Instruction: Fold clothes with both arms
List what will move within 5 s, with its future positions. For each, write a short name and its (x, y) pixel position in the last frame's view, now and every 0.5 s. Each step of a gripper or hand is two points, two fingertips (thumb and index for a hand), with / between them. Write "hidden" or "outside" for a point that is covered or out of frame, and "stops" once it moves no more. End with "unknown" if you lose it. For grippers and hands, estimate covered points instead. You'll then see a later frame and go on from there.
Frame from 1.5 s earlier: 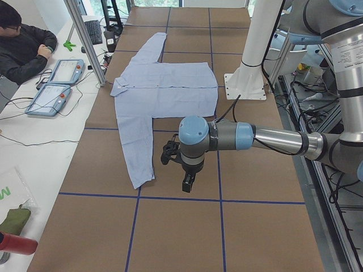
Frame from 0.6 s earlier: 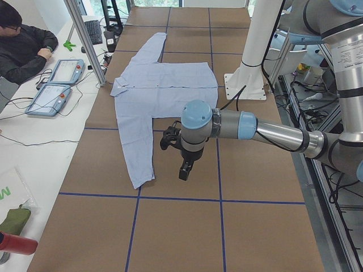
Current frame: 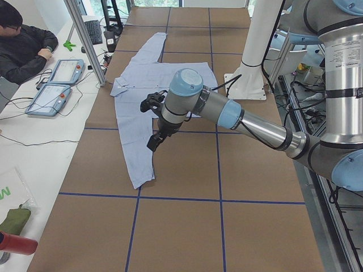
robot's left gripper: (153, 150)/(168, 137) (136, 148)/(153, 136) stops
robot's right gripper: outside outside (172, 10)/(172, 6) (165, 24)/(166, 19) (165, 32)/(166, 28) (166, 34)/(167, 31) (165, 35)/(166, 33) (165, 36)/(166, 34) (165, 35)/(165, 35) (156, 34)/(156, 34) (142, 40)/(142, 40)

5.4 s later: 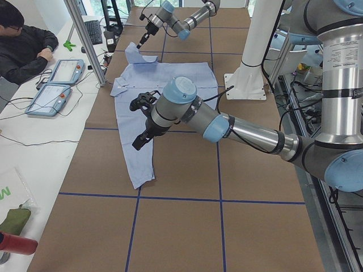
hand on the left: (47, 49)/(53, 53) (48, 49)/(53, 54) (48, 49)/(53, 54) (49, 49)/(54, 54) (49, 49)/(55, 54) (49, 49)/(55, 53) (50, 49)/(55, 53) (51, 50)/(56, 53) (49, 48)/(54, 51) (38, 33)/(42, 36) (26, 18)/(30, 20)
hand on the right: outside outside outside outside outside outside outside (50, 51)/(55, 54) (49, 49)/(55, 52) (38, 39)/(45, 42) (27, 29)/(34, 33)
robot's left gripper: (137, 148)/(153, 136) (137, 148)/(154, 136) (137, 148)/(154, 136) (137, 149)/(154, 136) (137, 151)/(153, 138) (133, 152)/(149, 139) (135, 169)/(150, 155) (141, 185)/(151, 169) (147, 184)/(154, 168) (148, 179)/(152, 164) (150, 178)/(154, 164)
robot's right gripper: (138, 50)/(138, 50) (143, 68)/(143, 68) (147, 80)/(147, 79) (147, 84)/(148, 83) (142, 79)/(147, 73) (138, 58)/(142, 51) (147, 24)/(147, 18) (154, 14)/(153, 9) stops

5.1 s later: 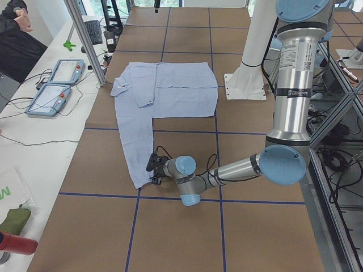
robot's left gripper: (151, 178)/(156, 165) (152, 181)/(157, 168) (147, 183)/(151, 170) (145, 185)/(149, 172) (144, 185)/(148, 173) (143, 185)/(148, 172) (145, 185)/(149, 172) (146, 184)/(150, 171) (146, 183)/(150, 172) stops

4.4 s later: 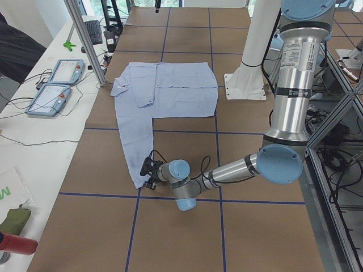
light blue shirt: (155, 105) (156, 105) (156, 104) (156, 103) (157, 101) (158, 99) (161, 96) (163, 93) stops
robot's left gripper: (146, 182)/(150, 171) (147, 181)/(150, 172) (148, 178)/(149, 175) (149, 172)/(149, 172) (146, 155)/(146, 155) (137, 121)/(137, 121) (141, 85)/(141, 85) (152, 62)/(152, 62) (158, 62)/(158, 62) (163, 62)/(166, 55) (167, 64)/(172, 55)

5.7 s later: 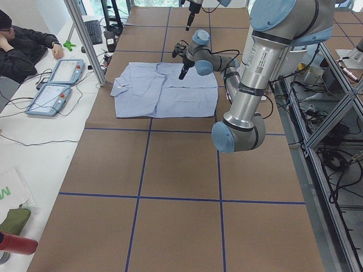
robot's left gripper: (181, 80)/(186, 69) (199, 96)/(201, 85) (211, 110)/(212, 99) (212, 114)/(212, 104) (212, 115)/(212, 107) (211, 116)/(212, 108) (211, 117)/(211, 110) (210, 117)/(211, 110) (210, 113)/(210, 113) (209, 111)/(209, 111) (209, 109)/(209, 109)
robot's right gripper: (188, 32)/(189, 27) (199, 39)/(201, 35) (200, 40)/(202, 36) (200, 40)/(202, 36) (200, 40)/(202, 35) (200, 40)/(202, 35) (200, 40)/(202, 35) (200, 40)/(202, 35) (200, 41)/(202, 36) (201, 44)/(203, 39) (201, 48)/(202, 44)

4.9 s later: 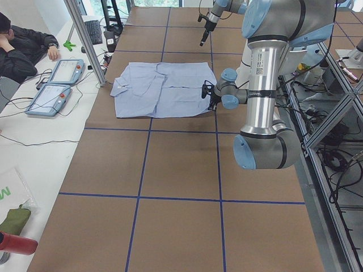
light blue shirt: (164, 91) (164, 90) (164, 90) (164, 90) (164, 90) (164, 90) (166, 88) (169, 84) (173, 81) (170, 84) (167, 88)
robot's left gripper: (209, 110)/(209, 110) (209, 107)/(209, 107) (208, 106)/(208, 106) (207, 106)/(207, 106) (207, 105)/(207, 105) (207, 105)/(207, 105) (207, 105)/(207, 105) (208, 99)/(208, 99) (217, 78)/(217, 78) (201, 77)/(201, 77) (175, 86)/(175, 85)
robot's right gripper: (201, 46)/(202, 43) (202, 52)/(203, 49) (202, 60)/(204, 57) (203, 63)/(205, 60) (205, 65)/(206, 62) (206, 65)/(206, 63) (206, 65)/(206, 64) (205, 58)/(205, 58) (210, 35)/(210, 35) (198, 30)/(198, 30) (175, 35)/(175, 35)

